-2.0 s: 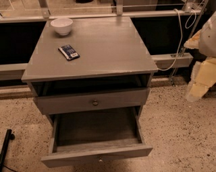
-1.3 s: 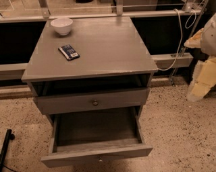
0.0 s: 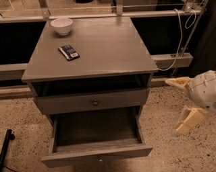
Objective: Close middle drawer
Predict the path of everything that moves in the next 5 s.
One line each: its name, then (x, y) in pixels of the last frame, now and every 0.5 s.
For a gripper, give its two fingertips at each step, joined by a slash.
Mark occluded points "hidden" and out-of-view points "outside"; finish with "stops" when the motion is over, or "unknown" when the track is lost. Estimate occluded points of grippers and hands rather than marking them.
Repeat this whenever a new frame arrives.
robot gripper: (166, 81)/(174, 134) (148, 87)/(154, 138) (132, 95)/(133, 144) (128, 100)/(131, 148) (123, 114)/(126, 158) (119, 137)/(120, 162) (120, 158)/(119, 160) (119, 158)/(119, 161) (116, 158)/(116, 160) (114, 156)/(113, 158) (112, 153)/(112, 155)

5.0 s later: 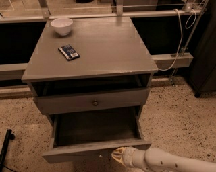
grey wooden drawer with knob: (97, 134) (97, 131) (96, 127) (96, 124) (96, 122) (96, 121) (96, 120) stops
robot gripper: (112, 153)/(112, 155) (114, 145)/(114, 147) (114, 136)/(114, 138) (113, 130)/(112, 132) (111, 129)/(111, 131) (111, 127)/(111, 129) (113, 125)/(113, 127) (115, 123)/(114, 125) (119, 122)/(119, 124) (124, 122)/(124, 123) (124, 121)/(123, 123)

